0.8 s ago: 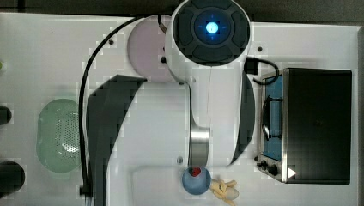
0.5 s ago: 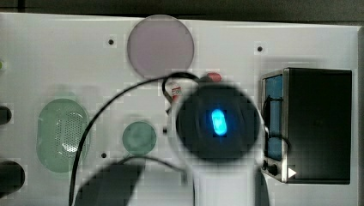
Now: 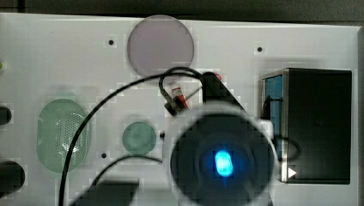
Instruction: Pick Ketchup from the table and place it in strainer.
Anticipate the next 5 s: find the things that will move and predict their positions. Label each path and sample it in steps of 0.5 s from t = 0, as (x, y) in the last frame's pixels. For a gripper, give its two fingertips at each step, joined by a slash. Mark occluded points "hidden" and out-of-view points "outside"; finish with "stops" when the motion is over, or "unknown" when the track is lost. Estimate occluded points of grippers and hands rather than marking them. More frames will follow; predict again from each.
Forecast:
red ketchup bottle: (181, 112) (181, 112) (181, 112) (181, 112) (183, 111) (186, 110) (188, 110) (168, 112) (146, 114) (98, 117) (72, 124)
gripper: (209, 147)/(181, 113) (199, 125)/(172, 111) (200, 116)/(172, 116) (202, 113)/(176, 115) (195, 121)/(172, 124) (192, 124)/(176, 126) (197, 123)/(179, 125) (195, 129)/(172, 132) (150, 127)/(127, 131) (101, 130)/(78, 133) (68, 143)/(46, 142)

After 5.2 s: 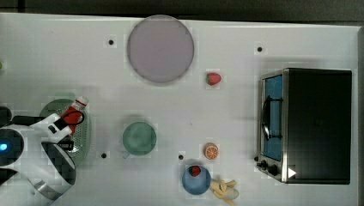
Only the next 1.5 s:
red ketchup bottle: (65, 127) (66, 131) (69, 135) (68, 137)
gripper: (66, 144)/(45, 143) (70, 144)/(46, 142) (72, 145)/(45, 140) (61, 124)/(27, 110)

